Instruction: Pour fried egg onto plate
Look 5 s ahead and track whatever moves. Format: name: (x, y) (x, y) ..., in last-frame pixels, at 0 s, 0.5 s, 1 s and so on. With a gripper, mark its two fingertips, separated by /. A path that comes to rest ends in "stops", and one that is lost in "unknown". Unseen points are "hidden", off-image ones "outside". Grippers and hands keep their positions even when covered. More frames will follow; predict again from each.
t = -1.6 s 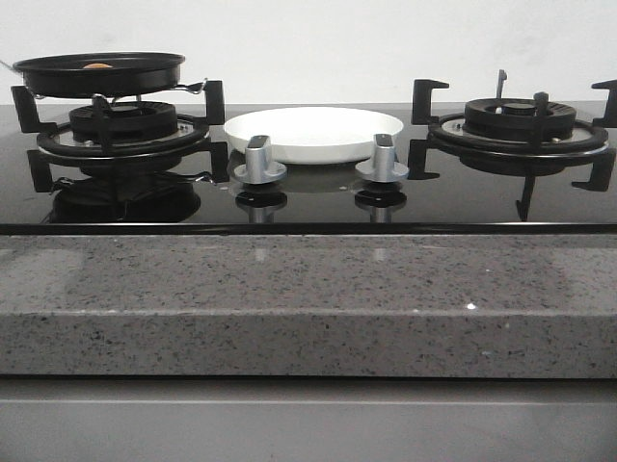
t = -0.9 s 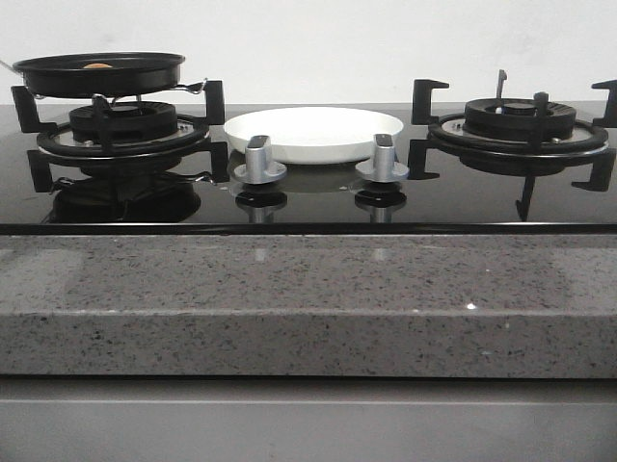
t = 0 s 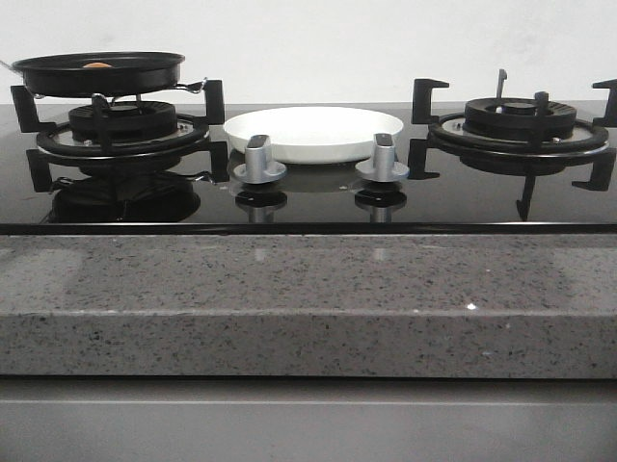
robot's right gripper: outside outside outside outside outside outside outside (487, 4)/(549, 11) (429, 59)/(468, 66) (394, 109)/(429, 119) (392, 121)/(414, 128)

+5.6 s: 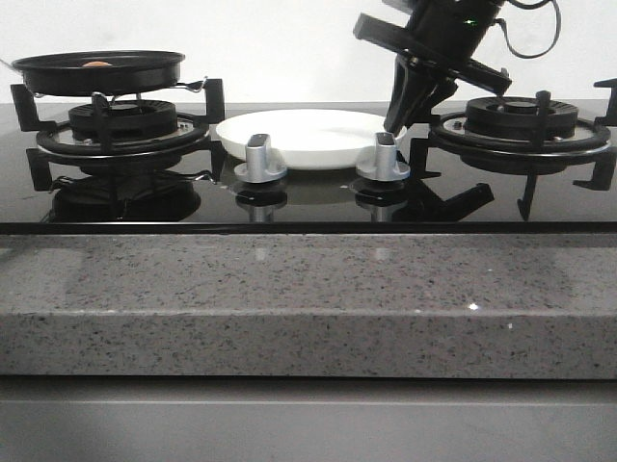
white plate: (310, 139) (304, 92) (298, 46) (320, 93) (320, 139) stops
robot's right gripper: (401, 124)/(403, 125) (399, 77)/(401, 78) outside (442, 63)/(445, 64) (433, 95)/(437, 96) stops

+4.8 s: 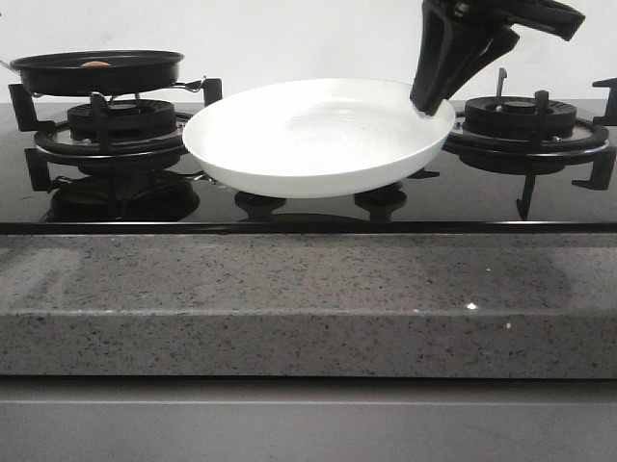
black frying pan: (98, 74) (98, 74) (100, 69) (97, 45) (126, 7) (199, 4) (247, 1) (257, 0) (180, 2) (98, 20) (107, 59)
fried egg: (98, 70) (98, 70) hidden (101, 39) (132, 8) (208, 14) (270, 46) (307, 116) stops

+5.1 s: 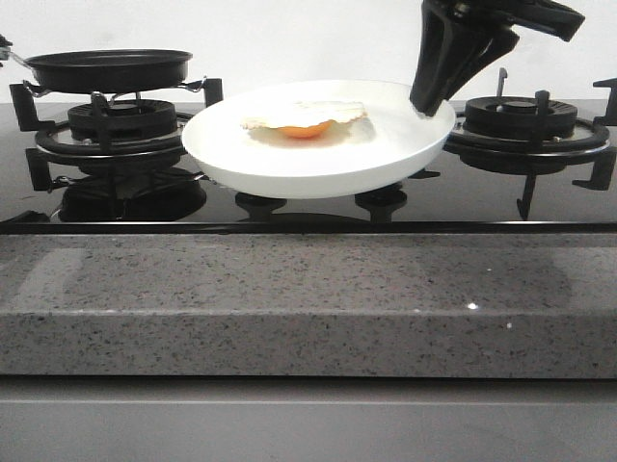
white plate: (319, 140) (319, 140) (319, 140) (319, 140) (319, 140) (319, 140) (315, 83) (334, 86) (325, 133) stops
fried egg: (305, 118) (305, 118) (305, 118) (305, 118) (305, 118) (305, 118) (300, 65) (330, 78) (324, 123) stops
robot's right gripper: (433, 96)/(436, 97) (433, 96)/(436, 97) (433, 96)/(436, 97) (433, 96)/(436, 97) (433, 96)/(436, 97) (433, 96)/(436, 97) (427, 51)/(430, 51) (431, 67)/(433, 68) (407, 99)/(434, 109) outside/(468, 2) outside

